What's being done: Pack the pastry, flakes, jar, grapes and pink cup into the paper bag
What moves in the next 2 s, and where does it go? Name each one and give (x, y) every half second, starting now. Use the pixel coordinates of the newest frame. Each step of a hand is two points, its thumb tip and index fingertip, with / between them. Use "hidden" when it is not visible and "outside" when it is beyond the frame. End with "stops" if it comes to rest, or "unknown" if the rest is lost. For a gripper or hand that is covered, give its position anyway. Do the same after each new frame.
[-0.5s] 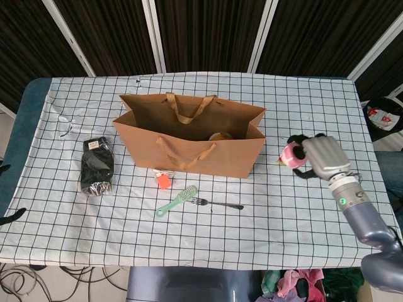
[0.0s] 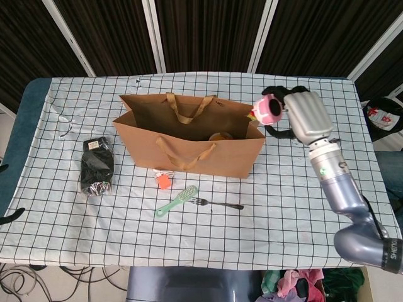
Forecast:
pink toy cake pastry: (266, 110) (217, 120) (197, 136) (193, 138) (193, 138)
left robot hand: (24, 209)/(8, 165) (22, 209)/(6, 165) (20, 209)/(3, 165) (26, 210)/(10, 165) (33, 211)/(19, 164)
right robot hand: (266, 126)/(263, 94) (220, 135)/(211, 104) (240, 140)/(229, 84) (298, 155)/(302, 104) (343, 196)/(351, 150)

